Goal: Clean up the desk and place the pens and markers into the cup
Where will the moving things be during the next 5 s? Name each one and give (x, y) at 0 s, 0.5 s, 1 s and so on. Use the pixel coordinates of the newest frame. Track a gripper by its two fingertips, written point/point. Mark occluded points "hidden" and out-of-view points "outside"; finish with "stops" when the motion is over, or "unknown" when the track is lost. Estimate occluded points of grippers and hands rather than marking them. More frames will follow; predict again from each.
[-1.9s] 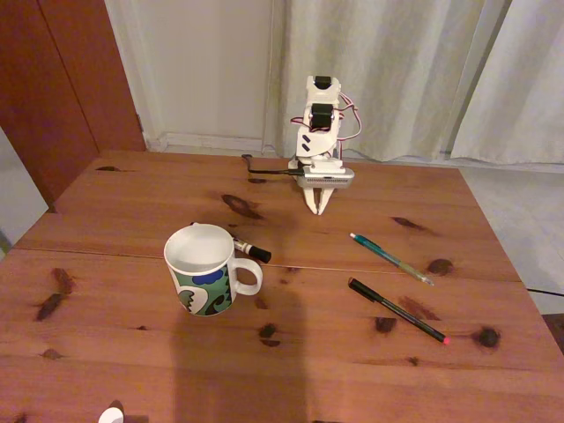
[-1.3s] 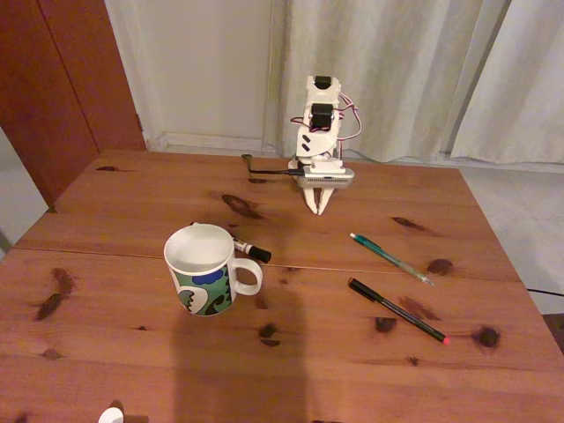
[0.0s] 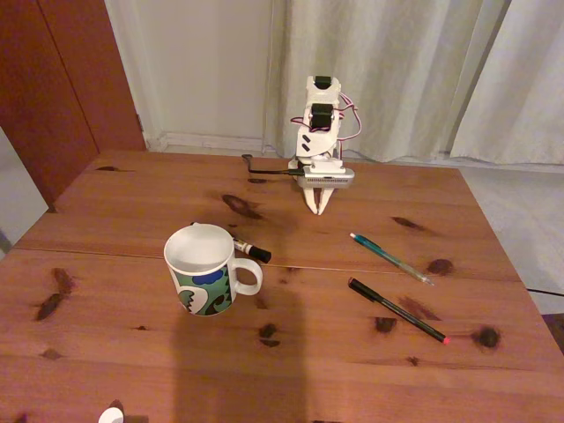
gripper: (316, 213)/(316, 213) (313, 209)/(313, 209) (322, 214)/(321, 214) (358, 231)/(358, 231) (392, 230)/(392, 230) (398, 247)/(398, 247) (397, 262)/(397, 262) (396, 266)/(396, 266) (384, 254)/(384, 254) stops

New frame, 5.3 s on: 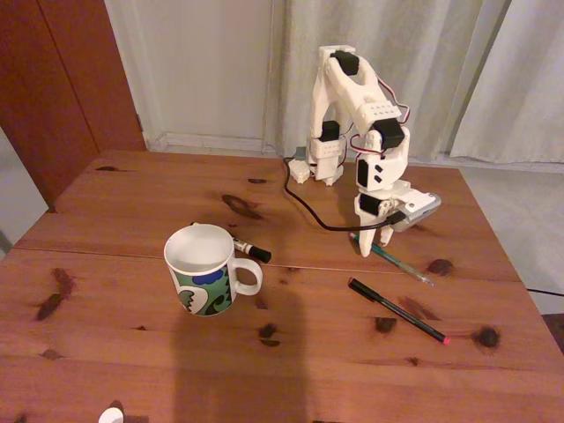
teal mechanical pencil: (391, 259) (391, 259) (390, 259) (390, 256) (385, 243) (367, 242) (347, 260) (320, 267) (310, 266) stops
gripper: (384, 251)/(371, 256) (381, 252)/(368, 258) (382, 252)/(370, 257) (382, 250)/(370, 256) (381, 250)/(381, 250) (375, 259)/(374, 259) (360, 266)/(360, 266) (332, 252)/(332, 252) (346, 262)/(346, 262) (371, 271)/(371, 271) (328, 276)/(328, 276)

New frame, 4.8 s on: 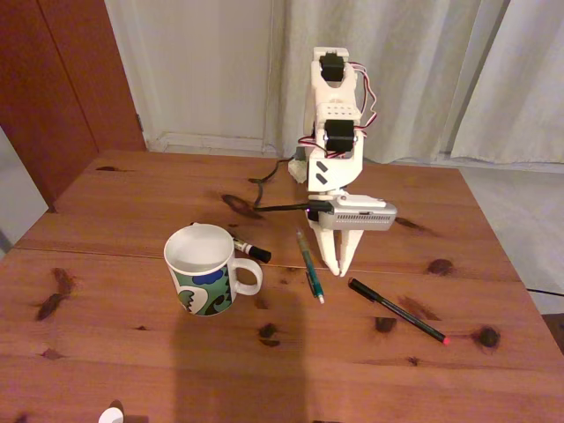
gripper: (339, 279)/(339, 279) (313, 269)/(313, 269) (298, 264)/(298, 264) (310, 258)/(309, 258) (309, 259)/(301, 259) (317, 258)/(307, 259) (317, 258)/(308, 259) (313, 260)/(303, 261) (312, 260)/(303, 261) (312, 262)/(302, 263) (307, 264)/(304, 264)

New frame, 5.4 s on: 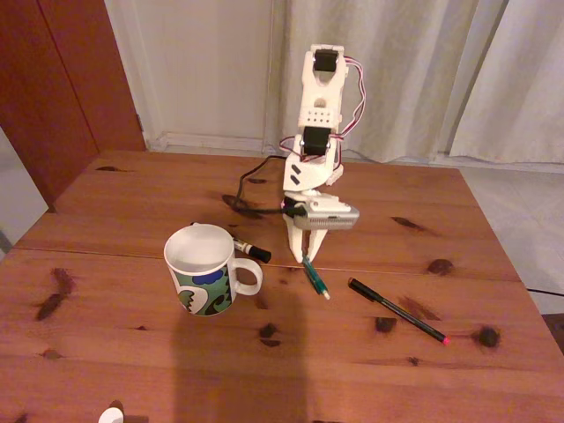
teal mechanical pencil: (308, 265) (274, 234) (238, 202) (214, 206) (201, 221) (204, 247) (205, 255) (206, 263) (206, 268) stops
gripper: (307, 265)/(304, 265) (278, 238)/(275, 237) (238, 208)/(234, 207) (211, 193)/(207, 191) (200, 232)/(196, 230) (207, 251)/(203, 249) (207, 251)/(203, 249) (210, 256)/(197, 251) (242, 241)/(228, 236) (347, 241)/(346, 241) (352, 243)/(352, 243)

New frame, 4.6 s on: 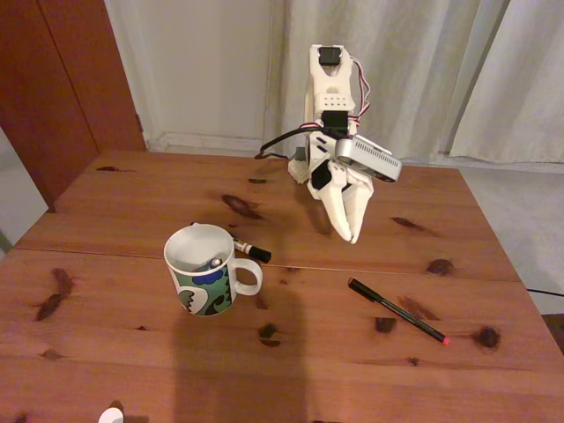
gripper: (352, 243)/(352, 243) (348, 244)/(348, 243) (350, 248)/(350, 248) (372, 261)/(372, 261) (380, 282)/(379, 282) (396, 289)/(396, 289) (402, 295)/(401, 295) (403, 300)/(403, 300) (399, 304)/(399, 304) (396, 303)/(396, 303) (388, 284)/(388, 284)

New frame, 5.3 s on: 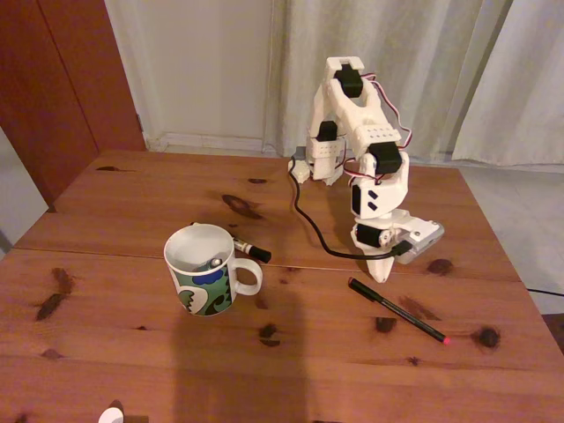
black pen with red end: (397, 310) (397, 310) (397, 310) (397, 310) (397, 310) (397, 310) (397, 310) (397, 310) (395, 314) (396, 319) (399, 323)
gripper: (385, 285)/(385, 285) (384, 285)/(384, 285) (382, 286)/(382, 286) (382, 286)/(382, 286) (386, 287)/(386, 287) (388, 289)/(383, 291) (383, 296)/(374, 299) (381, 297)/(373, 300) (376, 300)/(368, 303) (374, 299)/(374, 299) (374, 299)/(372, 300)

